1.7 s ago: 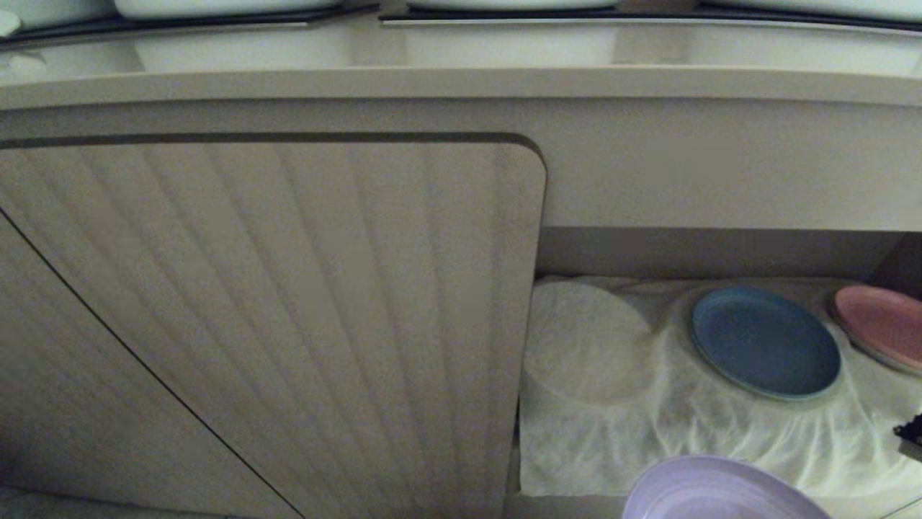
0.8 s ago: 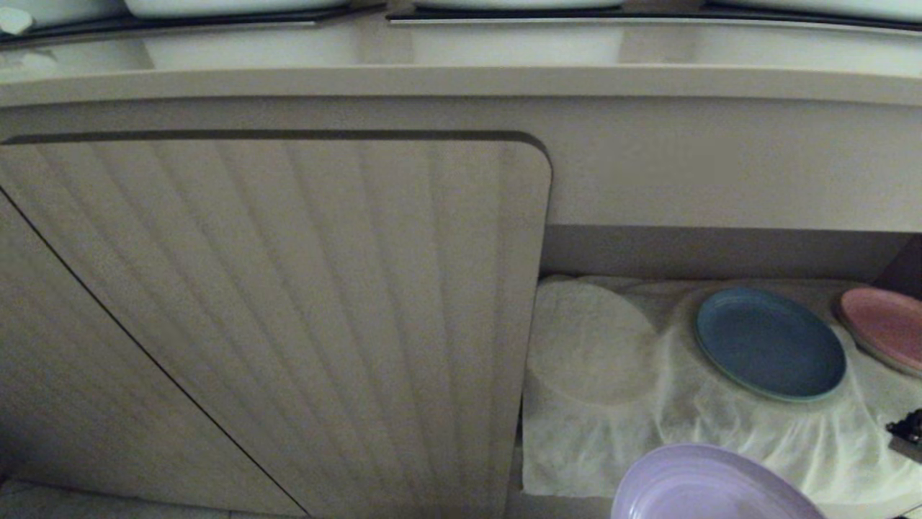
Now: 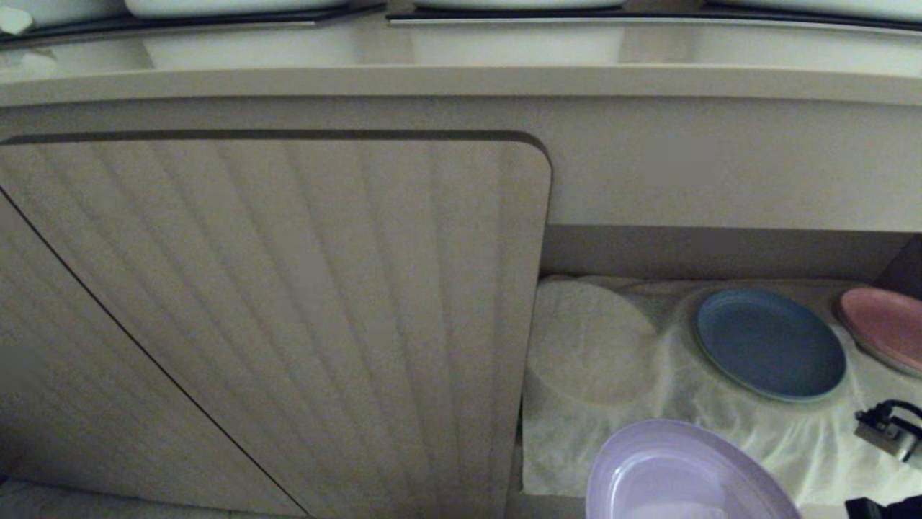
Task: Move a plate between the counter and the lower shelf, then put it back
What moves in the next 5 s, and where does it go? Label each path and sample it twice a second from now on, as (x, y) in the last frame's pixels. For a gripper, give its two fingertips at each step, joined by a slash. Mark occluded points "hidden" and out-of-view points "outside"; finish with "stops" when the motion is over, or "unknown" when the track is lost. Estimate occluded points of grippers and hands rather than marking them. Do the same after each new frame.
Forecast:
purple plate: (696, 515) (681, 492) (671, 473) (657, 448) (645, 429) (638, 408) (632, 386) (624, 370) (616, 354) (610, 351) (604, 343)
robot's right gripper: outside outside (758, 513)/(762, 515) (736, 483)/(740, 485) (721, 462)/(725, 465) (710, 443)/(714, 446) (698, 422)/(701, 425) (686, 406)/(690, 409) (675, 386)/(678, 388) (670, 385)/(673, 388) (659, 372)/(662, 374)

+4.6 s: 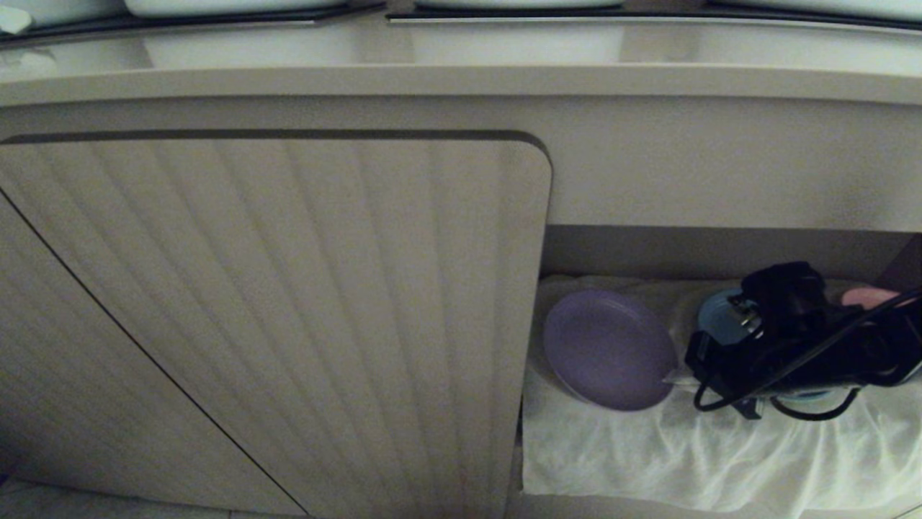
robot's right gripper: (668, 383)/(671, 385) (658, 370)/(661, 372) (653, 372)/(656, 375) (650, 367)/(653, 369) (639, 355)/(663, 376) (636, 352)/(675, 386) (644, 353)/(693, 393) (656, 358)/(711, 399) (670, 384)/(731, 427) (695, 410)/(737, 439) (733, 444)/(736, 446)

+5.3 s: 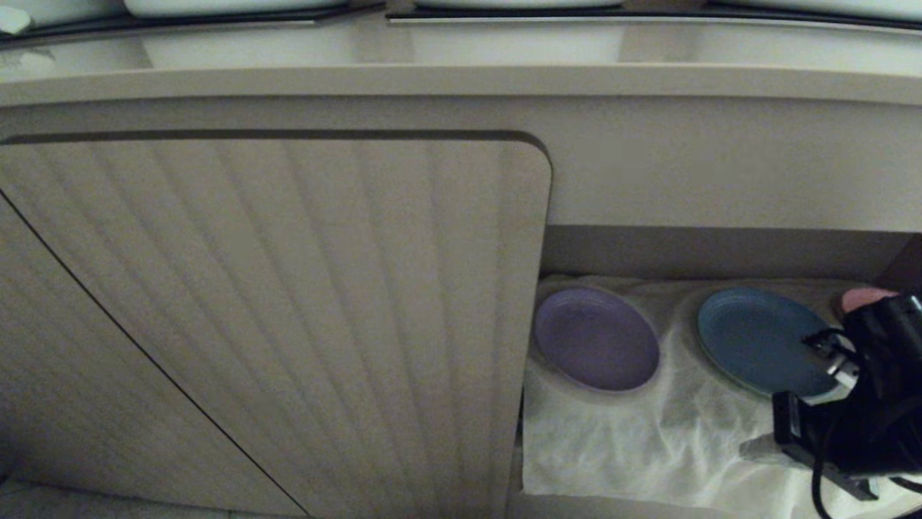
robot's right gripper: (743, 455)/(745, 457) (772, 497)/(774, 498) outside outside outside outside outside outside outside outside outside

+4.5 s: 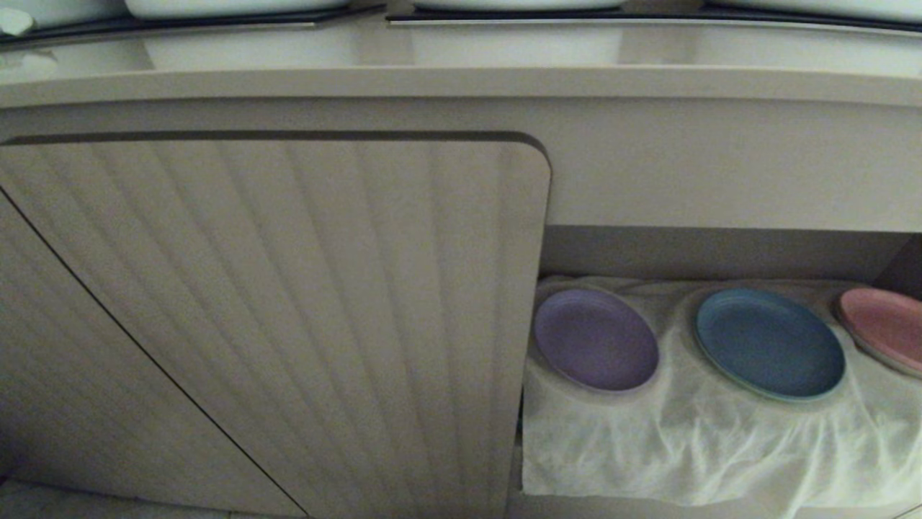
robot's right gripper: outside outside outside (900, 485)/(903, 484) (814, 479)/(817, 479) (760, 459)/(763, 459) (729, 409)/(731, 409) (699, 386)/(702, 386) (676, 373)/(701, 378) (660, 367)/(704, 375) (649, 358)/(699, 368)

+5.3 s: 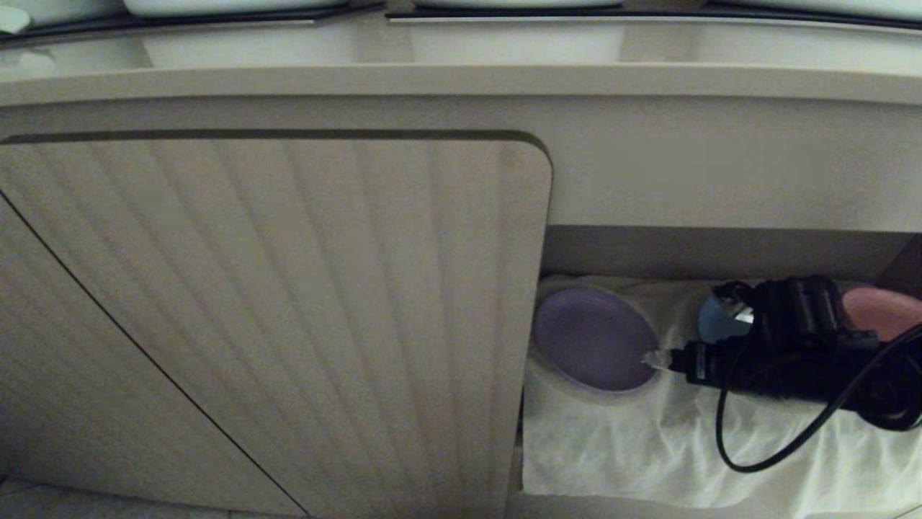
robot's right gripper: (644, 361)/(695, 371) (635, 369)/(687, 376) (633, 362)/(685, 368) (631, 356)/(683, 360) (620, 360)/(671, 362) (619, 358)/(669, 361) (616, 354)/(667, 357) (614, 351)/(664, 354) stops

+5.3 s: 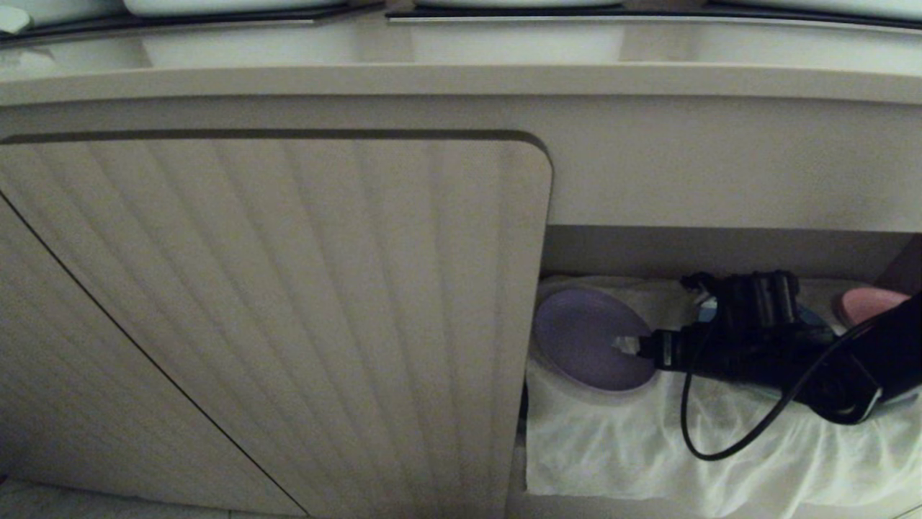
purple plate: (595, 339) (594, 339) (590, 339) (584, 344) (585, 359) (594, 364) (606, 373) (621, 384) (639, 395) (656, 416) (680, 441)
robot's right gripper: (614, 345)/(664, 348) (609, 348)/(659, 351) (613, 348)/(652, 350) (633, 348)/(634, 348) (636, 348)/(638, 349) (647, 350)/(648, 351) (657, 353)/(659, 353) (676, 362)/(677, 362) (697, 372)/(699, 372) (719, 392)/(721, 392) (746, 410)/(748, 410)

